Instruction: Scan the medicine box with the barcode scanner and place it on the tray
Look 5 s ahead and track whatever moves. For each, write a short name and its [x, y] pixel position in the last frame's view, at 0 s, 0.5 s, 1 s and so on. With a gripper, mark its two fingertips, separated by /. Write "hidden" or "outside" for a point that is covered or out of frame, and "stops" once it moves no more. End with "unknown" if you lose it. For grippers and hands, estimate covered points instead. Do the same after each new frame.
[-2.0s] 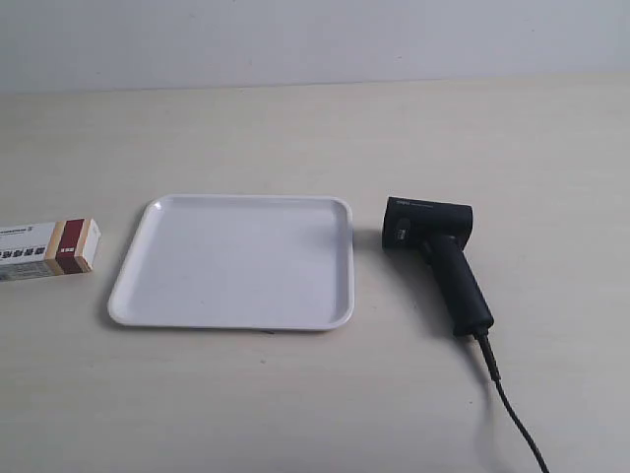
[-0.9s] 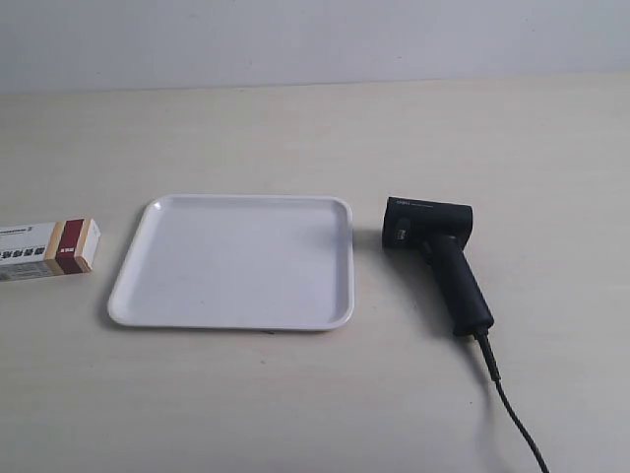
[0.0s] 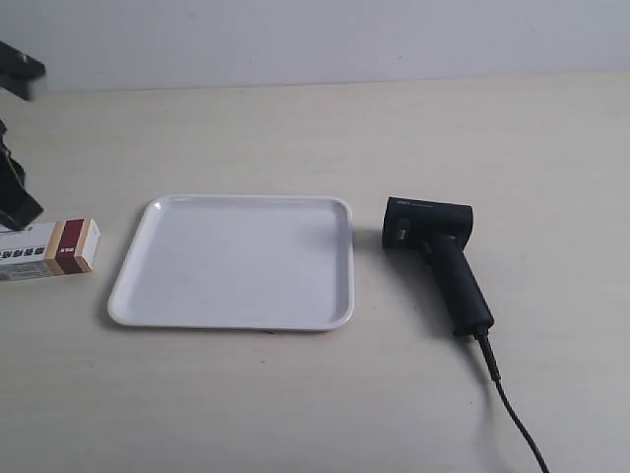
white and red medicine box: [44, 249] [44, 249] [45, 245] [48, 221] [50, 197] [175, 141] [206, 178] [205, 226] [199, 223] [192, 220] [186, 220]
robot's left gripper: [2, 205]/[18, 217] [19, 197]/[39, 274] [35, 199]/[38, 275] [50, 209]/[49, 277] [56, 181]/[76, 219] [173, 127]/[223, 132] [192, 167]/[243, 167] [192, 216]/[241, 218] [193, 214]/[241, 216] [180, 206]/[229, 212] [170, 207]/[219, 214]
robot's right gripper: outside outside outside outside outside [552, 232]/[557, 233] [419, 247]/[494, 245] [402, 260]/[467, 247] [410, 253]/[460, 241] [411, 257]/[462, 239] [398, 275]/[451, 247]

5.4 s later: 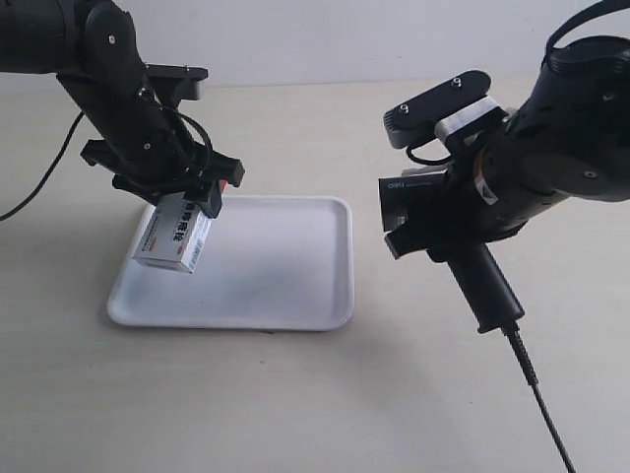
white and red medicine box: [182, 220] [181, 220] [179, 221] [222, 232] [245, 247] [249, 254] stops
black barcode scanner: [455, 245] [461, 240] [467, 234] [465, 248] [456, 259] [460, 257] stops
robot's left gripper: [169, 205]/[218, 212] [169, 204]/[217, 212] [170, 203]/[218, 213] [227, 208]/[252, 246] [250, 226]/[272, 265] [248, 220]/[280, 277] [246, 165]/[259, 180] [158, 159]/[160, 160] outside outside outside
robot's right gripper: [419, 239]/[478, 211] [414, 240]/[474, 214] [432, 229]/[493, 208] [435, 244]/[492, 233] [428, 255]/[483, 245] [414, 246]/[498, 236] [524, 84]/[563, 86] [608, 145]/[609, 145] [621, 165]/[621, 165] stops

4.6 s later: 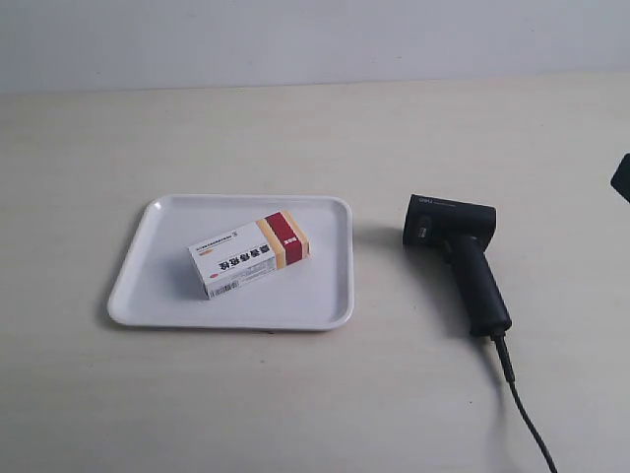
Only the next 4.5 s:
robot's right gripper: [621, 166]/[621, 166] [621, 166]/[621, 166] [621, 167]/[621, 167] [621, 167]/[621, 167] [596, 242]/[596, 242] outside outside outside outside outside

